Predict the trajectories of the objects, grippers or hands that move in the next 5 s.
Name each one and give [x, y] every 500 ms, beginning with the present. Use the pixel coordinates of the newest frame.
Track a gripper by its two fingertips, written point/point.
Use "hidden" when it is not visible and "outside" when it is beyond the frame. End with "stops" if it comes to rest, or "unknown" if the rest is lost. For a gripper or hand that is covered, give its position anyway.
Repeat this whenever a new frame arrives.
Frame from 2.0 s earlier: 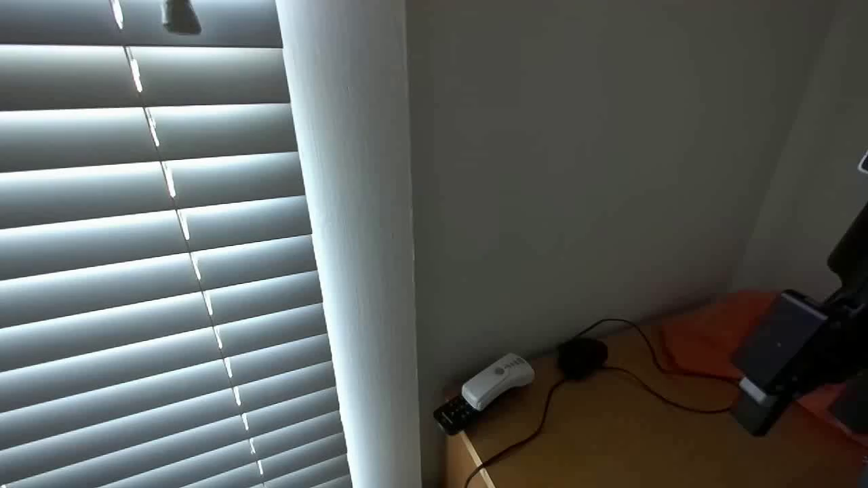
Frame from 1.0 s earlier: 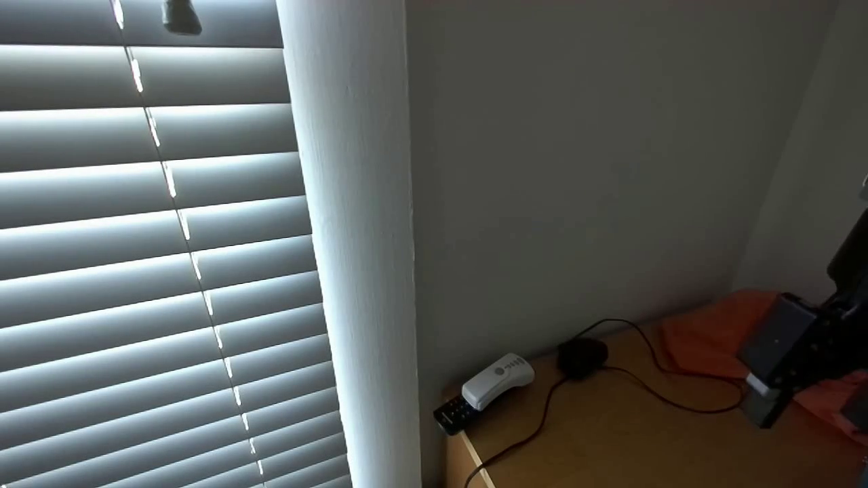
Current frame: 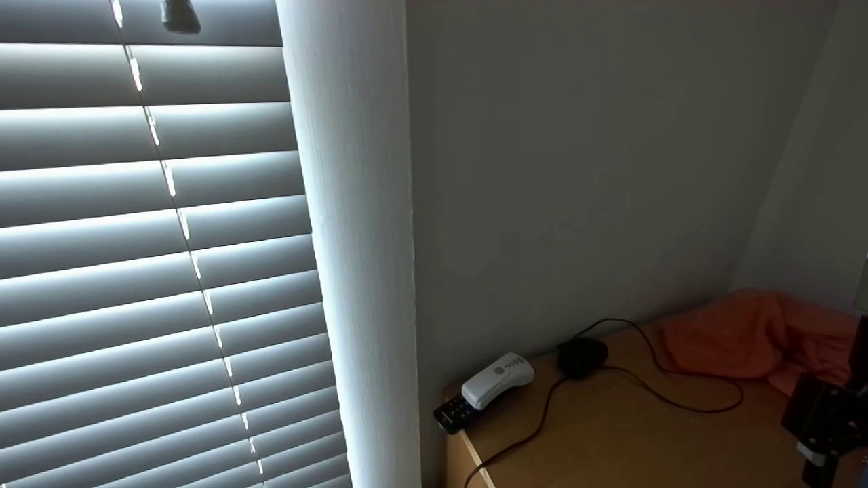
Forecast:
pink plastic cup: hidden hidden hidden hidden hidden [761, 466] [750, 454] [742, 449] [741, 460] [740, 472] [746, 483]
black robot gripper: [815, 483]/[867, 468] [792, 487]/[867, 487] [795, 487]/[867, 487] [810, 487]/[867, 487] [802, 487]/[833, 487] [740, 441]/[770, 449] [721, 432]/[747, 436] [709, 432]/[733, 434] [706, 442]/[730, 445] [702, 452]/[727, 457] [709, 464]/[768, 477]

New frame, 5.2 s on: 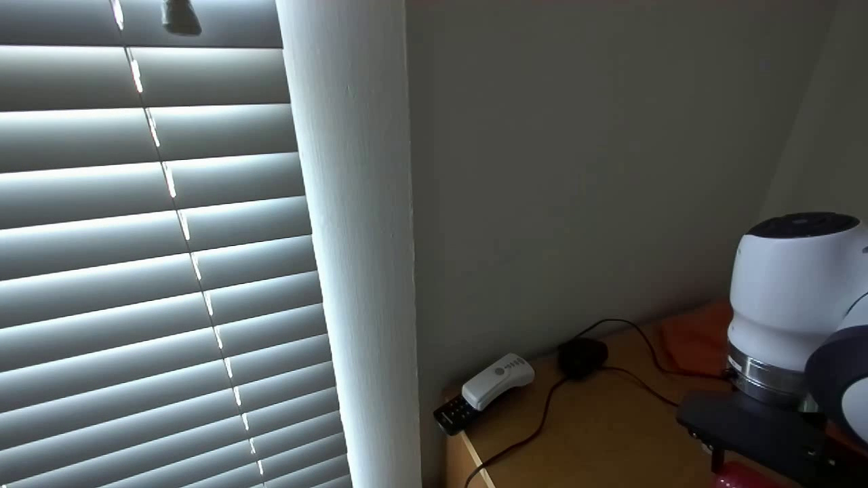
pink plastic cup: [751, 487] [745, 487] [742, 487] [735, 487] hidden hidden hidden hidden hidden [696, 476] hidden
black robot gripper: [716, 469]/[800, 487] [703, 459]/[809, 487] [718, 438]/[822, 468] [727, 451]/[821, 462] [719, 474]/[795, 470] [695, 486]/[761, 481] [675, 487]/[738, 487] [684, 487]/[745, 487] [676, 482]/[737, 484] [666, 476]/[727, 479] [665, 469]/[728, 476]

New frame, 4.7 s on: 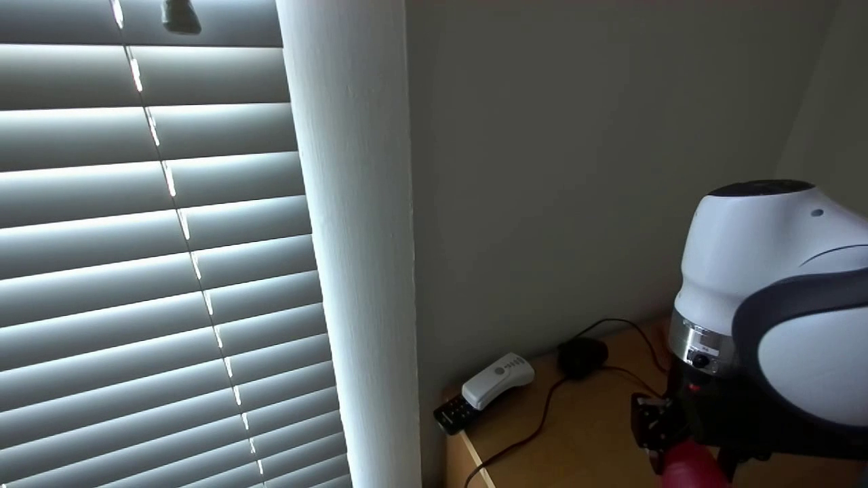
pink plastic cup: [696, 476] hidden hidden hidden [691, 456] [687, 452] [680, 441] [674, 449] stops
black robot gripper: [662, 473]/[723, 477] [668, 466]/[732, 476] [674, 460]/[742, 474] [663, 453]/[732, 469] [658, 450]/[725, 466] [656, 445]/[721, 461] [653, 435]/[715, 450] [633, 425]/[730, 456] [649, 398]/[745, 435] [688, 396]/[780, 434] [755, 404]/[848, 436]

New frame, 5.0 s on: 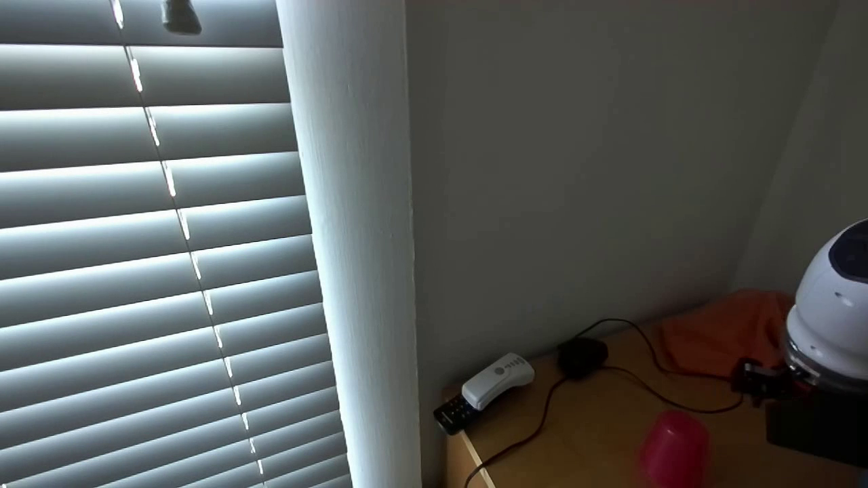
blue plastic cup: hidden hidden hidden [867, 458] [850, 460] [827, 462] stops
black robot gripper: [755, 404]/[848, 436] [807, 417]/[867, 452] [804, 434]/[867, 468] [766, 426]/[852, 460] [735, 413]/[822, 446] [707, 399]/[788, 430] [707, 380]/[782, 425] [722, 361]/[791, 415] [759, 380]/[826, 436] [794, 406]/[858, 462] [801, 426]/[853, 480]

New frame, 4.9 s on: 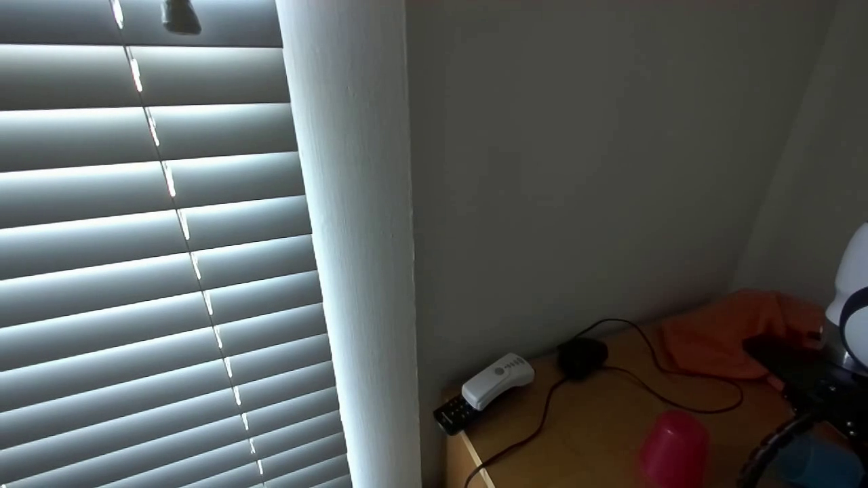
blue plastic cup: [822, 462] hidden hidden hidden [815, 442] [810, 434] [813, 417] hidden hidden hidden hidden
black robot gripper: [800, 426]/[854, 480] [808, 429]/[844, 484] [817, 432]/[834, 487] [823, 430]/[831, 487] [811, 421]/[834, 478] [794, 410]/[835, 461] [792, 394]/[843, 444] [812, 388]/[864, 437] [798, 405]/[856, 449] [782, 411]/[842, 452] [769, 412]/[830, 451]

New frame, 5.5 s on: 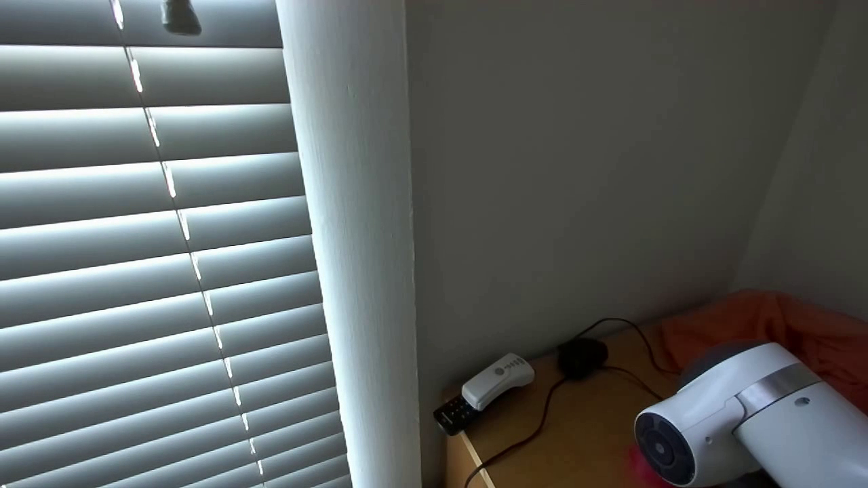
black robot gripper: [757, 413]/[818, 450] [748, 409]/[824, 453] [752, 398]/[834, 446] [764, 383]/[846, 433] [764, 380]/[848, 430] [788, 367]/[860, 417] [816, 354]/[867, 404] [848, 351]/[867, 399] [864, 356]/[867, 405] [854, 359]/[867, 408] [844, 362]/[867, 410]

